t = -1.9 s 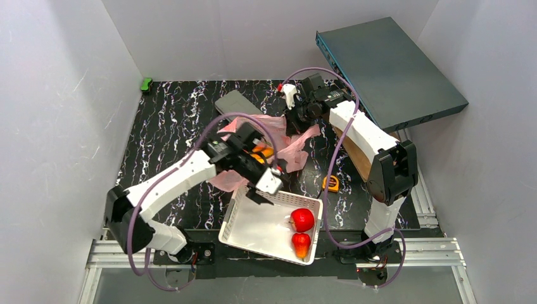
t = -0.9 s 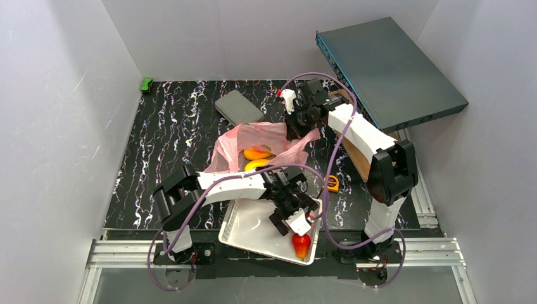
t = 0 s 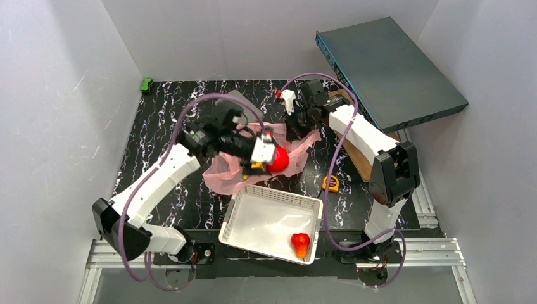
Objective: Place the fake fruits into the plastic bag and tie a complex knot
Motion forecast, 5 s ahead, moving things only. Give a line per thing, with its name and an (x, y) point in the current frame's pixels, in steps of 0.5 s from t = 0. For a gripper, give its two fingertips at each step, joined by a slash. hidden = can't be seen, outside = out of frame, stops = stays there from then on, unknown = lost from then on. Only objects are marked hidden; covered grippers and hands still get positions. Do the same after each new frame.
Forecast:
red apple: (278, 160) (258, 153) (245, 168) (243, 173) hidden (243, 173) (243, 173) hidden (243, 173) stops
yellow banana: (257, 168) (258, 166) (260, 162) hidden hidden (263, 161) (264, 161) hidden (265, 161) stops
robot's left gripper: (279, 150)/(273, 173) (256, 144)/(253, 162) (256, 140)/(252, 164) (282, 147)/(272, 174) (303, 218)/(290, 229) (305, 235)/(292, 245) (299, 236)/(290, 244) (291, 206)/(281, 220) (302, 233)/(288, 243) (306, 242)/(290, 251) (300, 229)/(287, 238)

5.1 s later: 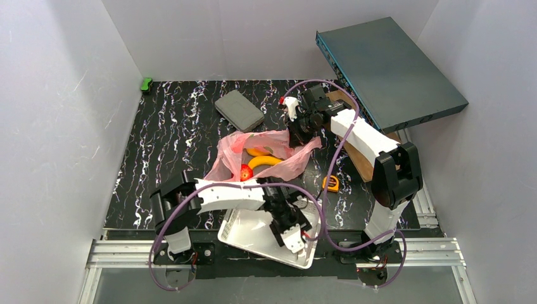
red-orange pear: (299, 239) (276, 186) (266, 159) (255, 156) (247, 157) (247, 156) (247, 156) (247, 156) (257, 158) (265, 159) (267, 161)
yellow banana: (265, 161) (265, 161) (265, 161) (265, 159) (267, 157) (270, 157) (269, 157) (269, 157) hidden hidden (291, 159)
orange mango: (258, 152) hidden hidden (261, 149) (261, 149) hidden (259, 149) (259, 149) (269, 150) (276, 151) (278, 154)
robot's left gripper: (301, 231)/(288, 240) (271, 184)/(263, 198) (259, 149)/(261, 161) (252, 140)/(257, 157) (269, 138)/(271, 157) (283, 150)/(286, 169) (300, 142)/(309, 158) (317, 146)/(323, 151) (316, 140)/(316, 141) (308, 137)/(308, 137) (305, 137)/(305, 137)
robot's right gripper: (290, 145)/(290, 145) (291, 146)/(291, 146) (289, 143)/(289, 143) (282, 132)/(283, 132) (273, 126)/(283, 117) (290, 106)/(306, 94) (319, 129)/(341, 113) (333, 158)/(355, 141) (322, 161)/(339, 140) (296, 158)/(306, 131) (299, 154)/(312, 128)

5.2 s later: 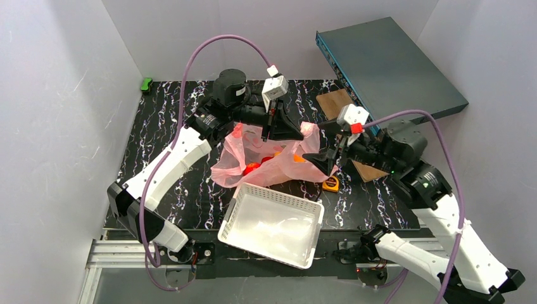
pink plastic bag: (269, 157) (272, 157) (274, 157) (277, 157) (277, 157) (272, 155) (257, 149) (259, 158) stops
red apple: (252, 171) (252, 171) (253, 171) (253, 171) (253, 171) (249, 169) (237, 161) hidden hidden hidden hidden
orange mango: (279, 155) hidden hidden hidden hidden hidden hidden hidden (262, 154) hidden (262, 155)
robot's left gripper: (305, 136)/(305, 137) (306, 134)/(306, 134) (308, 126)/(308, 127) (250, 100)/(260, 112) (229, 161)/(235, 175) (239, 158)/(241, 177) (248, 155)/(248, 156) (215, 113)/(215, 113) (203, 121)/(212, 130) (194, 111)/(203, 137) (216, 141)/(218, 173)
robot's right gripper: (302, 153)/(316, 126) (287, 148)/(299, 122) (285, 143)/(290, 135) (290, 142)/(290, 142) (291, 146)/(291, 146) (291, 148)/(291, 148) (293, 150)/(293, 150) (304, 148)/(304, 148) (307, 150)/(307, 150) (304, 149)/(304, 149) (302, 148)/(302, 148)

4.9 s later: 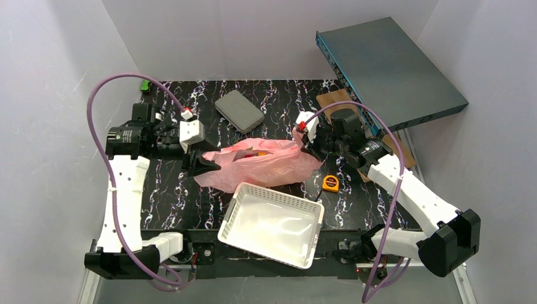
pink plastic bag: (259, 163) (256, 154) (255, 156) (255, 161) (255, 154) (251, 154) (249, 155) (249, 155) (247, 151) stops
robot's left gripper: (221, 151)/(222, 166) (211, 132)/(211, 132) (212, 172)/(212, 172) (210, 178)/(210, 179) (207, 152)/(207, 152) (216, 111)/(224, 126) (258, 100)/(263, 113) (273, 109)/(273, 114) (264, 93)/(264, 93) (263, 86)/(263, 86) (248, 88)/(248, 88)
robot's right gripper: (301, 149)/(301, 149) (293, 126)/(293, 126) (285, 138)/(285, 138) (284, 143)/(284, 143) (285, 123)/(285, 123) (274, 131)/(274, 130) (270, 133)/(270, 133) (270, 134)/(270, 133) (274, 117)/(286, 105) (249, 105)/(264, 94) (259, 115)/(262, 113)

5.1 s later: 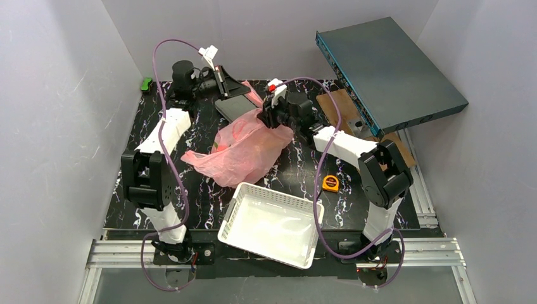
pink plastic bag: (243, 149) (242, 147) (247, 142) (251, 141) (254, 139) (260, 141) (265, 141) (265, 143) (264, 143) stops
robot's left gripper: (249, 88)/(249, 87) (249, 78)/(249, 78) (248, 76)/(248, 76) (253, 78)/(253, 78) (252, 78)/(252, 78) (245, 70)/(245, 70) (225, 99)/(234, 102) (217, 140)/(232, 136) (229, 130)/(230, 128) (222, 98)/(222, 99) (220, 125)/(220, 125)
robot's right gripper: (259, 115)/(263, 112) (262, 123)/(271, 116) (270, 119)/(286, 108) (246, 90)/(262, 75) (256, 104)/(262, 98) (265, 110)/(265, 110) (279, 112)/(279, 112) (278, 114)/(278, 114) (279, 114)/(279, 114) (272, 127)/(272, 127) (273, 132)/(281, 128)

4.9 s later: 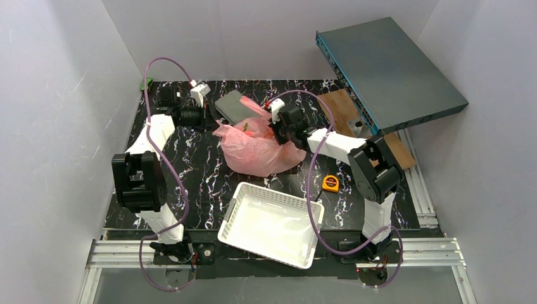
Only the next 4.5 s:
orange mango: hidden hidden hidden (266, 135) (266, 135) hidden hidden hidden hidden (265, 153)
robot's left gripper: (220, 128)/(220, 128) (223, 121)/(223, 121) (224, 117)/(224, 117) (235, 109)/(235, 110) (235, 105)/(235, 105) (230, 98)/(230, 98) (224, 97)/(224, 97) (203, 103)/(212, 106) (215, 123)/(221, 125) (230, 121)/(231, 122)
robot's right gripper: (276, 134)/(276, 134) (263, 116)/(281, 111) (274, 102)/(291, 90) (231, 127)/(243, 106) (221, 123)/(235, 107) (229, 134)/(236, 125) (239, 136)/(239, 136) (242, 147)/(242, 147) stops

